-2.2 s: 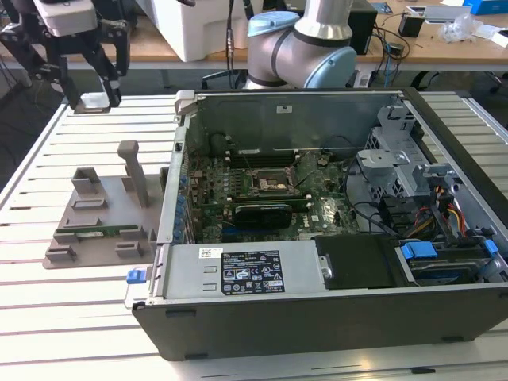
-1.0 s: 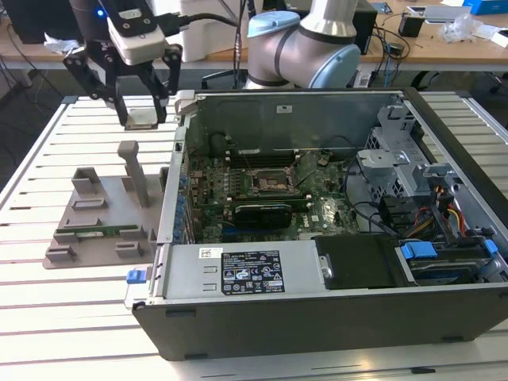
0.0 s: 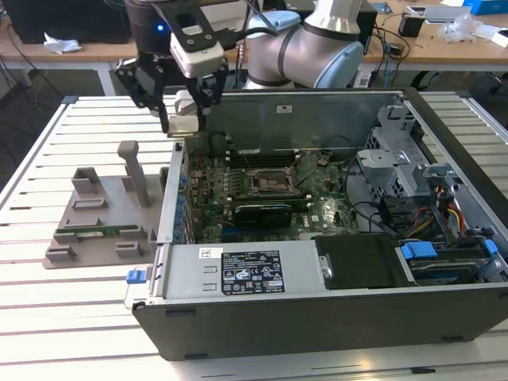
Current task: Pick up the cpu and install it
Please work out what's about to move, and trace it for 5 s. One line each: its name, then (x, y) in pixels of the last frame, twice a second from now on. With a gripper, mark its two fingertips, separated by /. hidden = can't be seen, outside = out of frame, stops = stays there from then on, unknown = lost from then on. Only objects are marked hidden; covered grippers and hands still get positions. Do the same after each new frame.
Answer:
silver square CPU: (183, 126) (201, 129) (215, 132) (227, 136) (238, 140) (249, 143) (259, 147) (270, 151) (275, 154) (279, 157) (279, 158)
gripper: (201, 128)/(170, 129) (215, 130)/(185, 131) (232, 134)/(203, 136) (243, 138)/(214, 139) (254, 144)/(226, 145) (263, 150)/(236, 151) (272, 152)/(246, 153) (282, 153)/(256, 154) (290, 155)/(265, 156) (291, 159)/(266, 161) (291, 160)/(267, 161)

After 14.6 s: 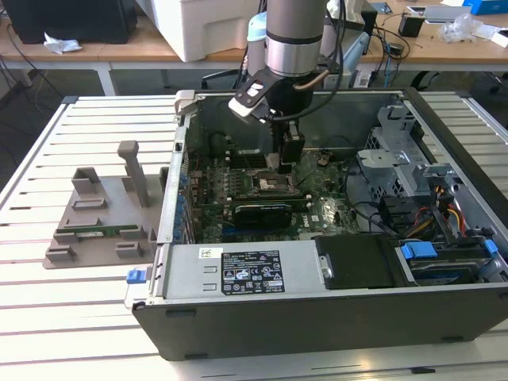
silver square CPU: (279, 161) (279, 161) (278, 164) (277, 169) (276, 172) (275, 174) (274, 177) stops
gripper: (283, 172)/(278, 156) (282, 172)/(278, 156) (282, 173)/(277, 158) (280, 177)/(276, 161) (277, 181)/(274, 166) (276, 184)/(273, 169) (275, 187)/(272, 171) stops

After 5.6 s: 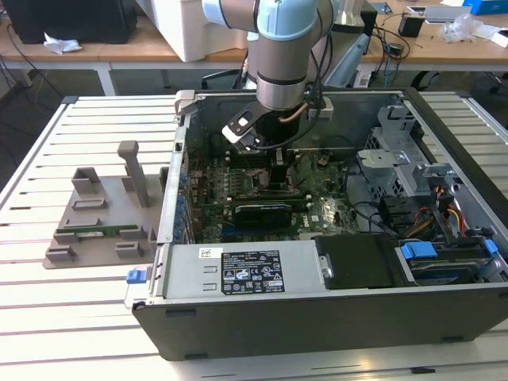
gripper: (273, 190)/(271, 174) (273, 190)/(270, 175) (273, 190)/(270, 175) (273, 191)/(270, 173) (273, 190)/(270, 172) (274, 184)/(271, 166) (273, 182)/(271, 168) (272, 180)/(271, 171) (271, 176)/(271, 176) (270, 178)/(270, 177) (275, 180)/(275, 180)

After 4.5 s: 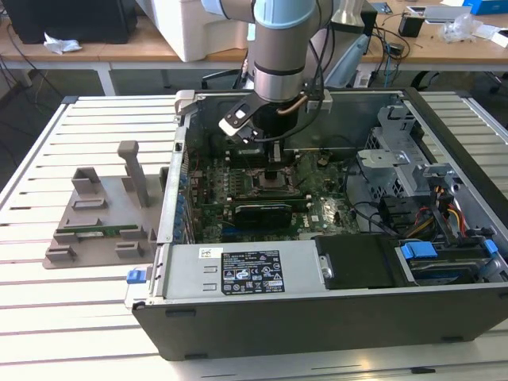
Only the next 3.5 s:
gripper: (270, 178)/(270, 177) (275, 180)/(275, 180) (277, 171)/(277, 171) (278, 160)/(278, 160) (280, 149)/(280, 148) stops

